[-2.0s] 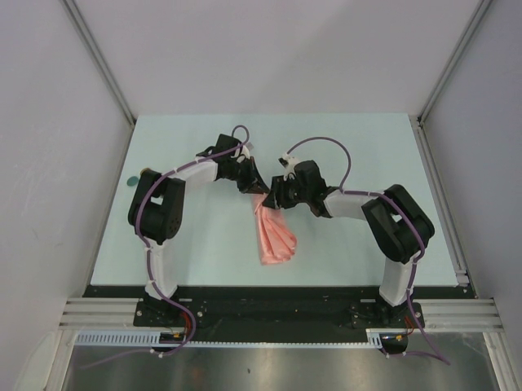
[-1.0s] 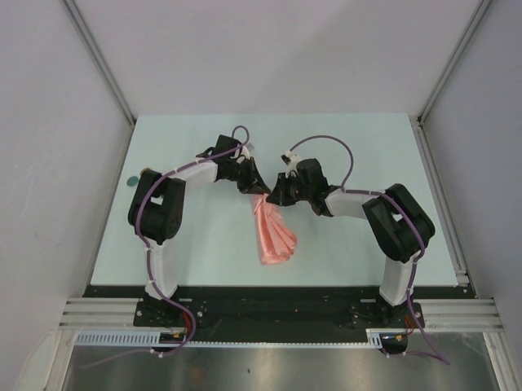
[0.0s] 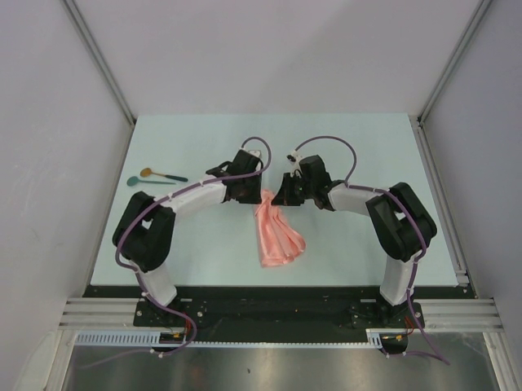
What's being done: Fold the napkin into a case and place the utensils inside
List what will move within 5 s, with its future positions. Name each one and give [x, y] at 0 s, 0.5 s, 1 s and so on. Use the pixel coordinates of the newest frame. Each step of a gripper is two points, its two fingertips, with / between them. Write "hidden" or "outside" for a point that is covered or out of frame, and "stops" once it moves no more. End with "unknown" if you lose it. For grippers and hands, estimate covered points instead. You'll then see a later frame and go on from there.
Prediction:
pink napkin: [277, 232] [277, 233] [278, 233] [281, 233] [279, 236] [278, 239] [274, 241] stops
robot's left gripper: [255, 201]/[260, 201] [259, 202]/[264, 202] [264, 202]/[264, 202] [267, 203]/[267, 203] [268, 203]/[268, 203] [269, 204]/[269, 204] [269, 203]/[269, 203] [268, 207]/[268, 207] [265, 204]/[265, 204] stops
robot's right gripper: [273, 203]/[273, 203] [273, 203]/[273, 203] [277, 204]/[277, 204] [283, 203]/[283, 203] [280, 206]/[280, 206] [278, 208]/[278, 208] [269, 217]/[269, 217] [265, 213]/[265, 213] [261, 215]/[265, 218] [264, 217]/[269, 219] [270, 211]/[270, 211]

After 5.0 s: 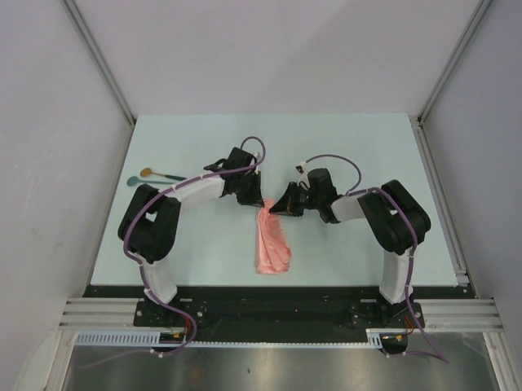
pink napkin: [272, 240] [272, 240] [272, 240] [270, 239] [269, 238] [269, 237] [269, 237] [268, 236] [265, 236] stops
robot's left gripper: [264, 205]/[264, 205] [264, 205]/[264, 205] [263, 208]/[263, 208] [262, 205]/[265, 205] [262, 205]/[263, 205] [261, 206]/[262, 206] [260, 209]/[260, 209] [260, 209]/[260, 209] [259, 209]/[260, 209] [244, 206]/[257, 204] [247, 246]/[247, 246]
robot's right gripper: [270, 211]/[270, 211] [265, 209]/[265, 209] [262, 211]/[262, 211] [258, 208]/[258, 208] [261, 214]/[261, 214] [263, 219]/[263, 219] [256, 225]/[256, 225] [275, 231]/[276, 231] [268, 250]/[268, 250] stops

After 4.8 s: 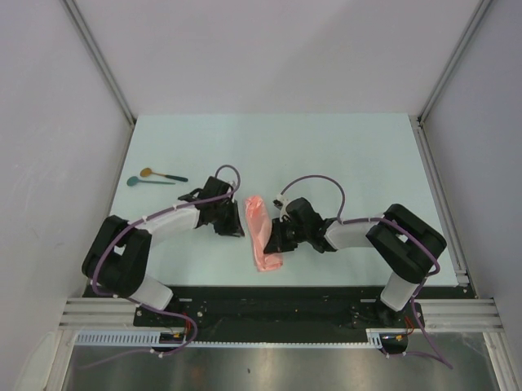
robot's left gripper: [241, 234]/[244, 234] [256, 247]/[256, 247] [253, 244]/[253, 244] [248, 191]/[252, 191] [247, 199]/[250, 198] [249, 201]/[249, 201] [246, 202]/[252, 201] [247, 204]/[250, 203] [250, 202]/[250, 202] [256, 204]/[256, 204] [257, 200]/[257, 200]
robot's right gripper: [264, 252]/[265, 252] [263, 251]/[264, 251] [261, 253]/[262, 253] [259, 222]/[261, 222] [255, 214]/[258, 214] [254, 211]/[255, 211] [256, 211]/[256, 211] [257, 210]/[257, 210] [255, 207]/[255, 207] [250, 207]/[250, 207] [250, 206]/[251, 206]

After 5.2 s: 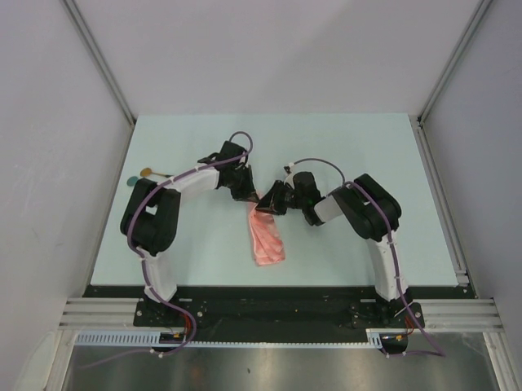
robot's left gripper: [258, 200]/[258, 200] [258, 204]/[258, 204] [258, 204]/[258, 204] [245, 200]/[256, 198] [242, 229]/[244, 229] [252, 243]/[256, 243] [255, 244]/[256, 244] [256, 245]/[256, 245] [256, 245]/[256, 245] [246, 226]/[246, 226] [258, 215]/[258, 215]
robot's right gripper: [253, 207]/[255, 208] [259, 210]/[263, 211] [263, 230]/[265, 231] [259, 237]/[261, 238] [258, 228]/[269, 225] [268, 247]/[281, 240] [267, 250]/[281, 242] [270, 245]/[273, 243] [259, 249]/[263, 248] stops

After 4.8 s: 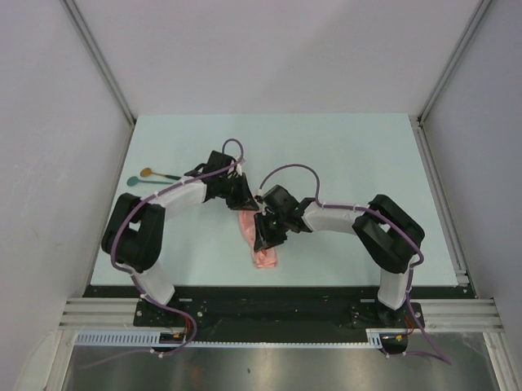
robot's left gripper: [258, 208]/[258, 208] [261, 214]/[261, 214] [265, 204]/[265, 204] [260, 193]/[269, 191] [238, 208]/[248, 206] [241, 215]/[248, 212] [235, 212]/[245, 209] [244, 209]/[245, 209] [257, 199]/[257, 199] [261, 197]/[262, 196] [256, 195]/[263, 193]
robot's right gripper: [256, 250]/[261, 249] [261, 245]/[273, 244] [262, 248]/[270, 248] [268, 239]/[278, 240] [261, 242]/[266, 242] [261, 246]/[265, 246] [261, 247]/[265, 247] [262, 249]/[265, 249] [264, 250]/[267, 250] [264, 221]/[271, 222] [262, 206]/[268, 207]

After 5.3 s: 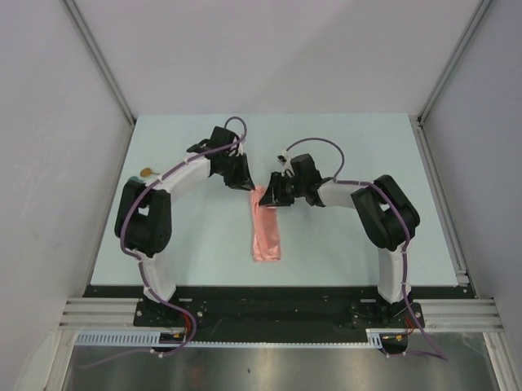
robot's left gripper: [251, 188]/[254, 188] [250, 191]/[254, 190] [254, 194]/[255, 194] [259, 196]/[259, 196] [261, 196]/[261, 196] [264, 197]/[264, 197] [264, 199]/[264, 199] [260, 194]/[260, 194] [261, 201]/[261, 201] stops

